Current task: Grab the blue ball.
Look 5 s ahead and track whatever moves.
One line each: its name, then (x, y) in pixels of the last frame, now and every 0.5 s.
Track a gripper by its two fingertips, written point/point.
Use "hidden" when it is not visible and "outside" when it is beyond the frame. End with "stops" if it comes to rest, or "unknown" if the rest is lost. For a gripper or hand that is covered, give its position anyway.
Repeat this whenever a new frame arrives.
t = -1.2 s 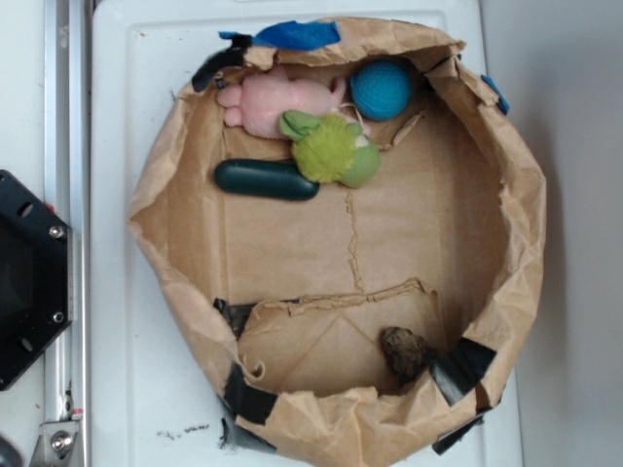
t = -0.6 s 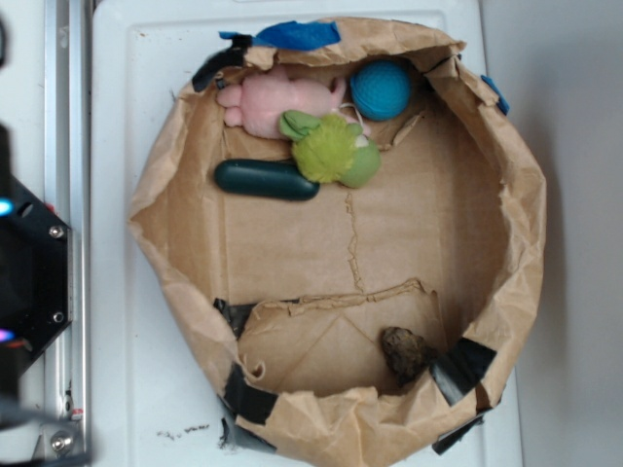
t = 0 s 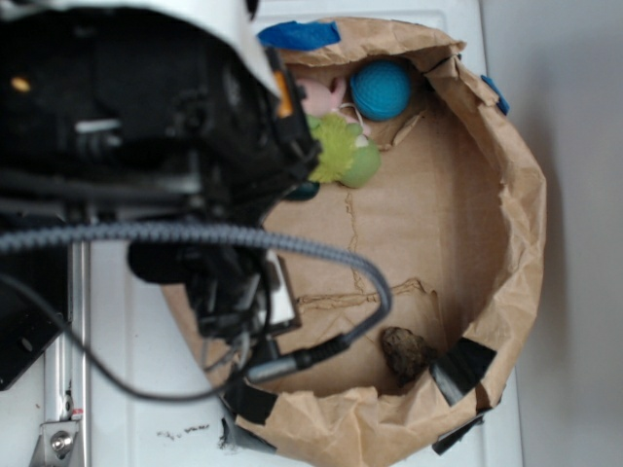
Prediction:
robot's right gripper: (238, 152)/(277, 284) (235, 165)/(299, 274) (236, 165)/(299, 274) (232, 176)/(290, 272) (319, 132)/(375, 217) (375, 106)/(433, 186) (341, 138)/(393, 219) (352, 125)/(402, 205) (356, 95)/(413, 169) (376, 84)/(436, 153) (385, 84)/(444, 153)

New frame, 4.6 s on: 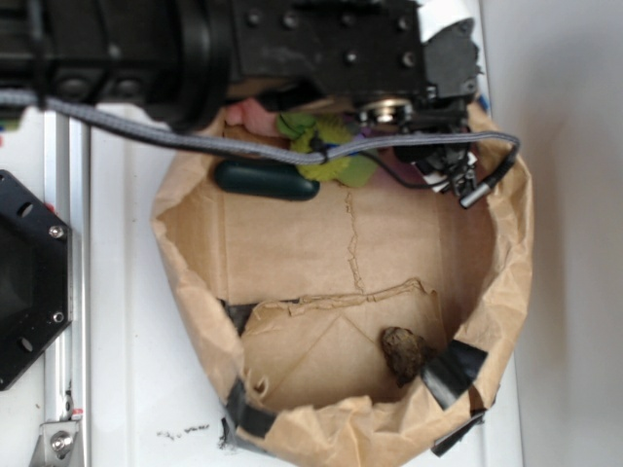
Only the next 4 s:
green plush toy: (331, 148) (330, 148) (328, 149) (327, 149) (325, 143) (322, 143) (320, 144) (317, 144) hidden
dark green toy cucumber: (266, 179) (266, 179) (266, 179) (266, 179) (266, 179) (266, 180) (266, 180) (263, 185) (248, 207)
robot's right gripper: (382, 83)/(442, 152) (383, 84)/(442, 153) (351, 102)/(404, 170) (351, 97)/(404, 165) (341, 55)/(398, 118) (344, 55)/(399, 119) (350, 67)/(395, 121) (357, 81)/(388, 119) (359, 124)/(381, 170)

